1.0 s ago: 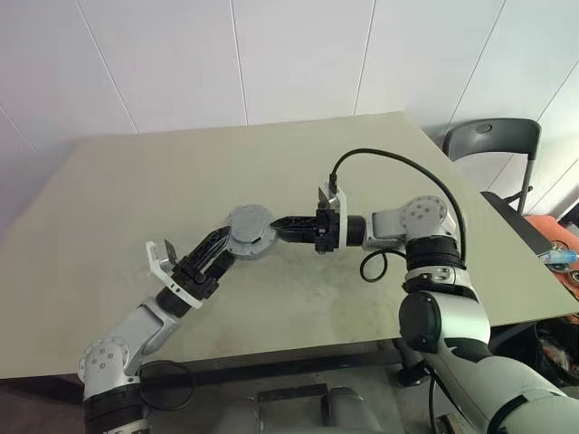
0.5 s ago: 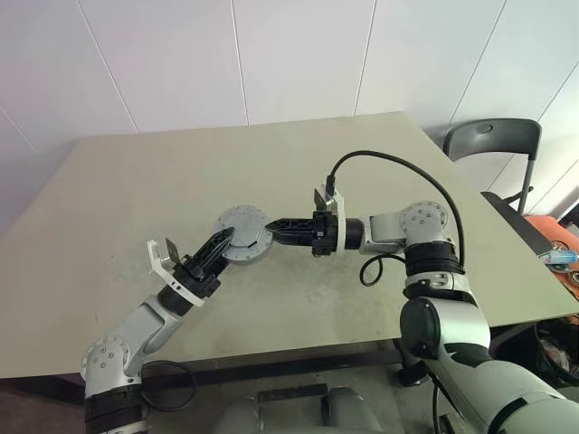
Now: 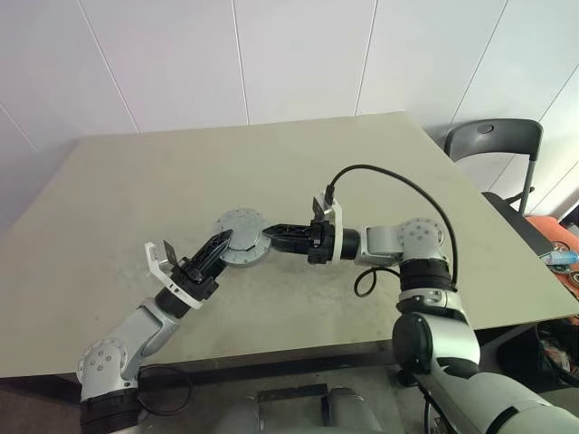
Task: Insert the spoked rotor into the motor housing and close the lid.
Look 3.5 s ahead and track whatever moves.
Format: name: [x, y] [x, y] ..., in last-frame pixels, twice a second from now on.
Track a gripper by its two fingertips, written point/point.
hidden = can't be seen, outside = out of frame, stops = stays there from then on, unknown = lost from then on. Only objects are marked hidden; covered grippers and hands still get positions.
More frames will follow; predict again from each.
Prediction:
round grey motor housing: [242, 238] [207, 239] [172, 241] [160, 242] [166, 247] [171, 252] stops
left gripper: [233, 230]/[233, 250] [197, 231]/[199, 248] [162, 233]/[165, 247] [155, 231]/[160, 242] [169, 228]/[176, 234] [184, 224]/[193, 226] [191, 242]/[223, 259] [191, 234]/[220, 256]
right gripper: [262, 231]/[268, 243] [273, 224]/[274, 243] [284, 216]/[280, 243] [292, 223]/[288, 255] [296, 225]/[292, 259] [300, 228]/[297, 262] [322, 226]/[314, 257] [329, 223]/[318, 251]

